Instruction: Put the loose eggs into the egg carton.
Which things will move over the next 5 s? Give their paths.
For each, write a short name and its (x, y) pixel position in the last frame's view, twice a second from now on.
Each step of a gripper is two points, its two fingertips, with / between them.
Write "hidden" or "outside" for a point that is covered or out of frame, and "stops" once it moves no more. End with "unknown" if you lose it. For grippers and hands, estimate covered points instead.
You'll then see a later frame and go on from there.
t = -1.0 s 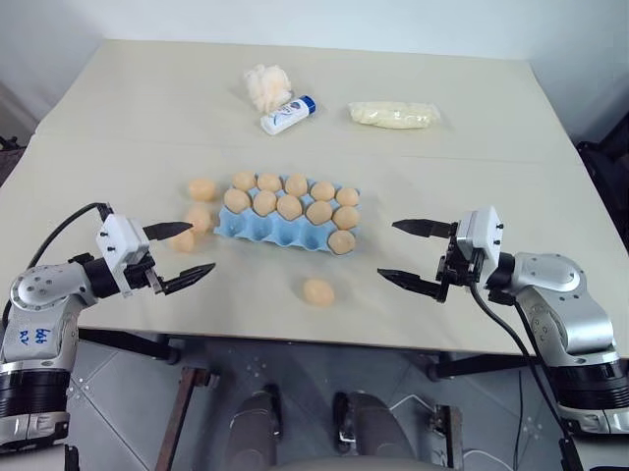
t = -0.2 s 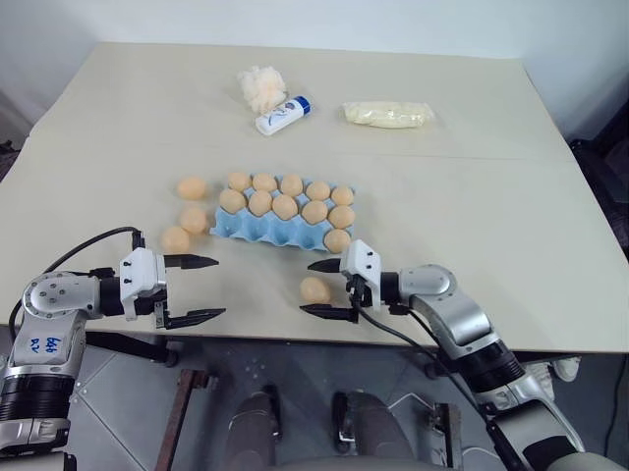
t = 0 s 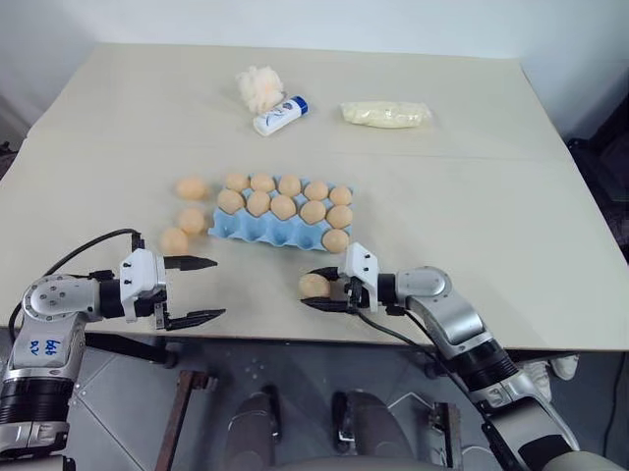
brown egg: (313, 287) (304, 224) (307, 234) (312, 234) stops
brown egg: (176, 239) (176, 239) (176, 239) (176, 239) (178, 239) (204, 232) (264, 217) (274, 222) (283, 227) stops
left gripper: (218, 264)/(227, 310) (210, 262)/(223, 306) (186, 258)/(209, 296) (122, 247)/(167, 264) (148, 228)/(187, 240) (197, 219)/(224, 230) (247, 204)/(273, 221) (202, 211)/(235, 226) (157, 217)/(197, 231) (156, 212)/(194, 223) (168, 217)/(199, 223)
right gripper: (307, 274)/(300, 300) (303, 211)/(288, 235) (333, 202)/(319, 247) (341, 223)/(332, 273) (339, 234)/(331, 285) (337, 239)/(328, 290) (336, 241)/(326, 290) stops

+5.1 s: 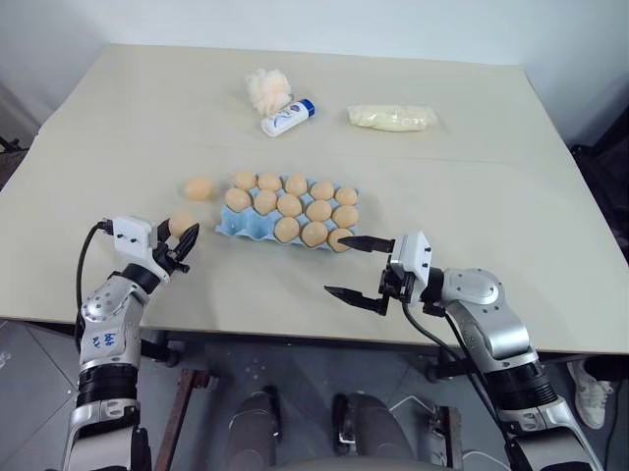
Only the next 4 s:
brown egg: (183, 225) (215, 222) (251, 223) (258, 223) stops
brown egg: (198, 189) (198, 189) (198, 189) (198, 189) (198, 189) (200, 187) (208, 193) (218, 197) (232, 220)
left gripper: (171, 218)/(200, 223) (183, 212)/(211, 232) (192, 213)/(218, 247) (158, 239)/(181, 279) (141, 187)/(181, 202) (184, 172)/(220, 186) (203, 181)/(226, 191) (217, 182)/(237, 199) (200, 202)/(221, 229)

